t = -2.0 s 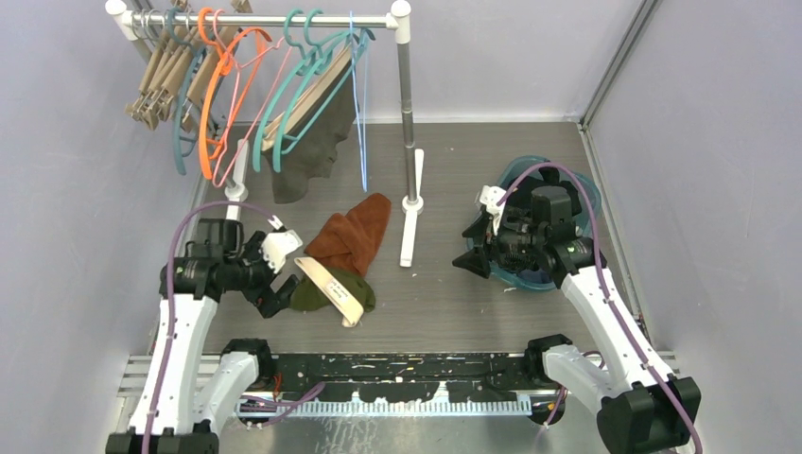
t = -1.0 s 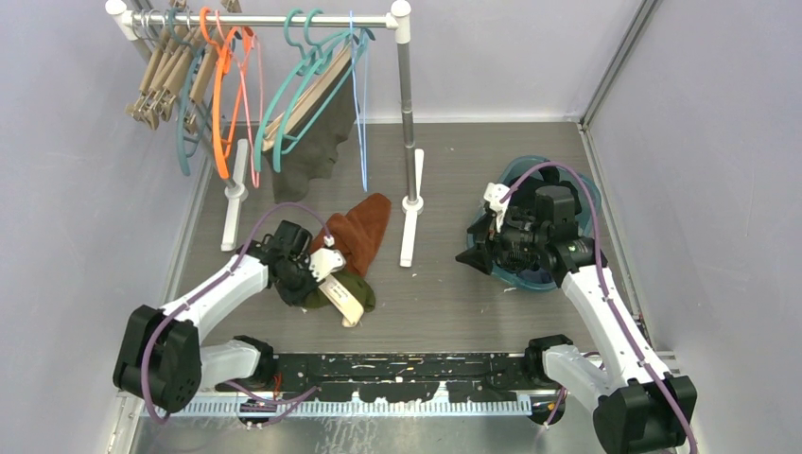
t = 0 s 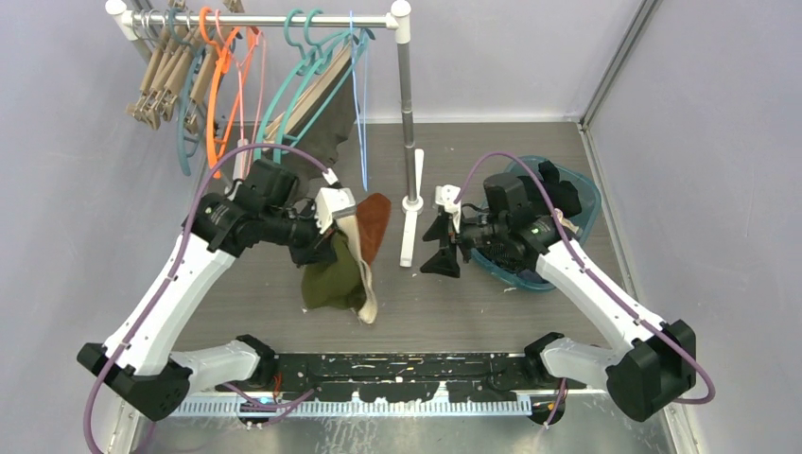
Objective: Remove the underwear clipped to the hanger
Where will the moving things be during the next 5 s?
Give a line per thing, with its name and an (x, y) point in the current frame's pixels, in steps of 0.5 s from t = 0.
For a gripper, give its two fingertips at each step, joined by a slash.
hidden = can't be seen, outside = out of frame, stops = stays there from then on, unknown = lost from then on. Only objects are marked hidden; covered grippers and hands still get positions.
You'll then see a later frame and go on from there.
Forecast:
olive green underwear with cream waistband: (340, 270) (385, 280) (400, 289) (427, 267) (476, 231) (524, 194) (534, 192) (530, 201) stops
robot's left gripper: (335, 257)/(335, 258) (377, 257)/(377, 258) (406, 246)/(406, 247) (385, 227)/(392, 262) (318, 203)/(336, 249) (293, 208)/(315, 254) (281, 207)/(306, 254) (265, 201)/(296, 244) (228, 179)/(274, 209) (224, 166)/(272, 186) (231, 139)/(276, 153)
robot's right gripper: (421, 268)/(423, 239) (396, 267)/(392, 238) (401, 278)/(397, 266) (423, 241)/(423, 240) (498, 167)/(499, 166) (555, 146)/(556, 146) (540, 203)/(545, 202) (525, 208)/(550, 203) (519, 192)/(553, 184) (501, 191)/(530, 179) (493, 208)/(520, 192)

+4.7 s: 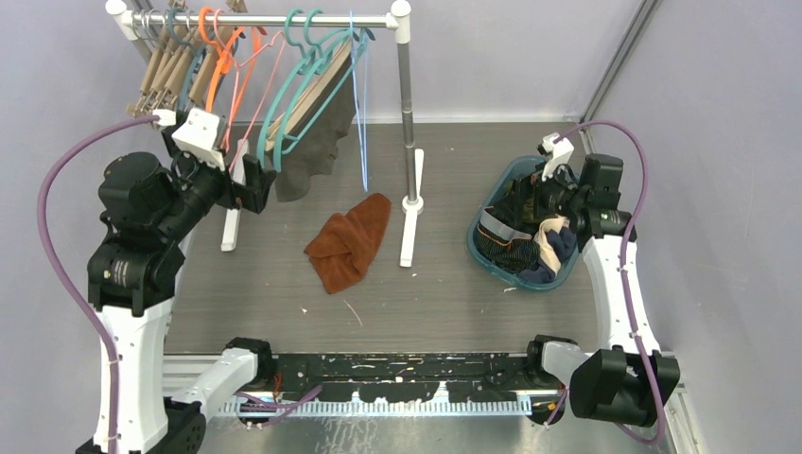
teal plastic hanger: (298, 88) (298, 88) (298, 88) (298, 88) (296, 88) (291, 88) (273, 90) (263, 84) (250, 82) (234, 109) (230, 165)
grey-brown underwear with beige waistband: (311, 125) (311, 125) (311, 125) (311, 125) (309, 125) (303, 128) (285, 142) (274, 141) (263, 138) (248, 165) (241, 217)
robot's left gripper: (227, 151)/(275, 169) (232, 126)/(271, 136) (242, 109)/(273, 116) (250, 103)/(275, 109) (264, 94)/(284, 98) (274, 97)/(282, 99) (257, 100)/(262, 101) (251, 97)/(256, 98) (240, 82)/(245, 84) (219, 116)/(225, 117) (204, 177)/(210, 179)

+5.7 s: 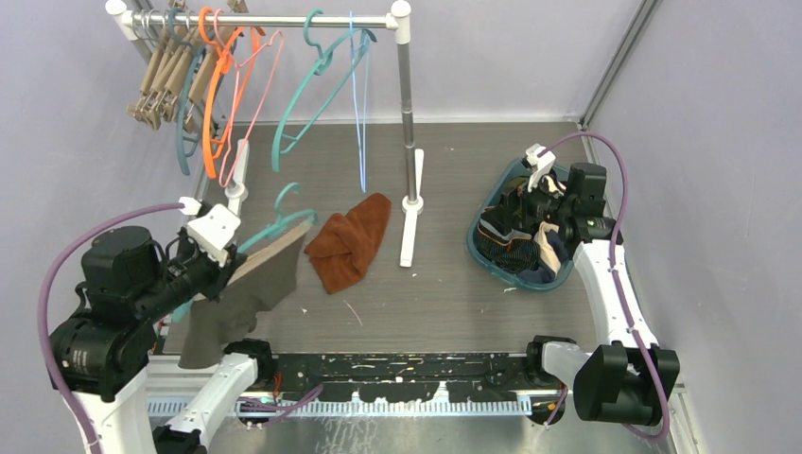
teal plastic hanger: (248, 251) (301, 224) (352, 194) (361, 179) (363, 180) (366, 185) (366, 187) (364, 186) (360, 175) (355, 148) (362, 158)
grey-brown underwear with beige waistband: (243, 291) (294, 266) (346, 238) (361, 230) (364, 231) (367, 235) (368, 237) (368, 234) (373, 235) (381, 244) (383, 244)
robot's left gripper: (242, 248)/(246, 252) (301, 243)/(303, 246) (317, 199)/(318, 202) (318, 184)/(319, 186) (318, 188)/(319, 191) (320, 192)/(321, 195) (318, 193)/(319, 195) (316, 193)/(317, 195) (313, 195)/(314, 197) (305, 194)/(306, 197) (313, 197)/(314, 199)
robot's right gripper: (482, 215)/(507, 196) (468, 234)/(482, 207) (462, 250)/(466, 218) (448, 235)/(454, 204) (438, 227)/(441, 200) (441, 221)/(442, 208) (448, 214)/(448, 214) (454, 211)/(454, 210) (463, 205)/(463, 204) stops

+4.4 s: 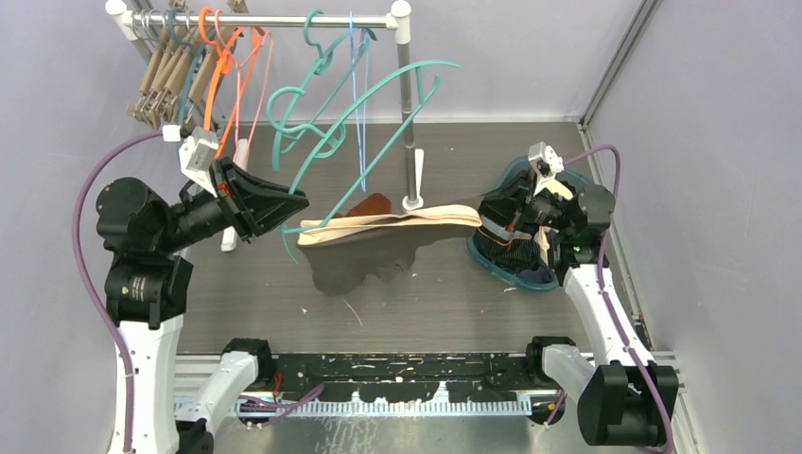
teal plastic hanger: (355, 147) (359, 154) (370, 168) (378, 168) (374, 164) (373, 176) (370, 196) (375, 220) (380, 243) (383, 247) (388, 247)
grey-brown underwear with beige waistband: (380, 243) (383, 244) (384, 244) (381, 248) (319, 282) (328, 269) (309, 286) (310, 297) (312, 306) stops
robot's left gripper: (305, 192)/(307, 195) (309, 194)/(311, 197) (324, 197)/(326, 199) (333, 195)/(334, 198) (329, 191)/(331, 194) (329, 197)/(331, 200) (327, 209)/(328, 213) (334, 237)/(335, 241) (338, 250)/(339, 255) stops
robot's right gripper: (468, 201)/(468, 201) (463, 204)/(463, 203) (459, 203)/(459, 203) (451, 207)/(451, 206) (450, 212)/(453, 206) (450, 219)/(457, 204) (463, 211)/(476, 175) (458, 225)/(467, 183) (431, 244)/(429, 217) (426, 248)/(425, 235) (431, 241)/(431, 236)

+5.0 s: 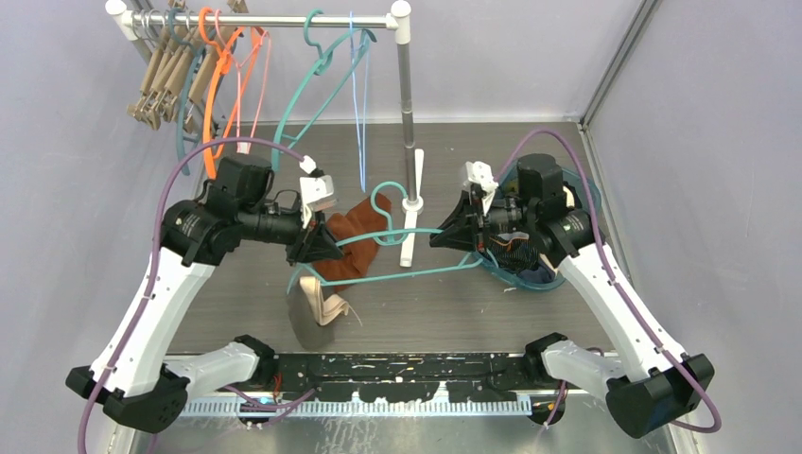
teal plastic hanger: (387, 248) (411, 228) (425, 210) (424, 203) (423, 202) (424, 201) (426, 200) (429, 200) (430, 200) (425, 188) (421, 178)
grey-brown underwear with beige waistband: (316, 312) (324, 286) (333, 262) (340, 250) (337, 251) (335, 253) (336, 254) (324, 252) (313, 250) (323, 241) (324, 233)
robot's left gripper: (341, 250)/(342, 254) (320, 219)/(333, 253) (285, 207)/(311, 230) (299, 223)/(320, 244) (315, 220)/(327, 239) (324, 228)/(325, 231) (323, 238)/(323, 239) (316, 235)/(316, 236) (308, 231)/(309, 231) (309, 223)/(310, 224) (313, 216)/(313, 217)
robot's right gripper: (431, 241)/(430, 236) (454, 226)/(454, 222) (466, 211)/(467, 207) (469, 206)/(470, 202) (469, 206)/(470, 201) (468, 205)/(469, 201) (471, 204)/(472, 200) (474, 205)/(476, 201) (476, 205)/(478, 201) (469, 194)/(471, 191) (467, 189)/(468, 186)

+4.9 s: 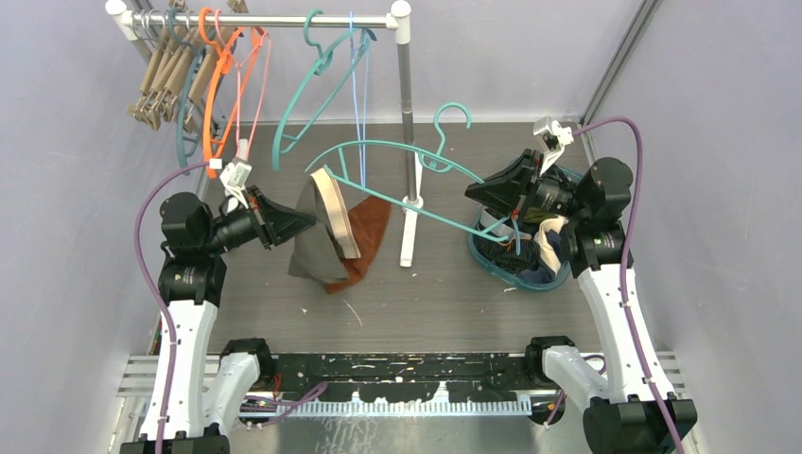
teal plastic hanger: (421, 178) (423, 179) (424, 179) (422, 163) (419, 164) (422, 172) (417, 204) (409, 246) (404, 253) (398, 259) (374, 260)
grey-brown underwear with beige waistband: (322, 231) (335, 242) (347, 253) (371, 265) (386, 291) (382, 296) stops
robot's left gripper: (313, 217)/(313, 217) (316, 225)/(316, 226) (341, 244)/(342, 244) (376, 257)/(376, 258) (374, 267)/(377, 278) (341, 251)/(352, 291) (284, 239)/(305, 282) (310, 235)/(323, 276) (348, 259)/(351, 271) (348, 269)/(348, 272) (329, 267)/(330, 270)
robot's right gripper: (467, 189)/(468, 186) (466, 193)/(467, 190) (468, 193)/(468, 190) (471, 175)/(472, 171) (472, 175)/(473, 172) (472, 179)/(473, 175) (472, 196)/(473, 192) (443, 238)/(443, 233) (436, 249)/(436, 244) (438, 250)/(438, 246) (449, 261)/(452, 221)

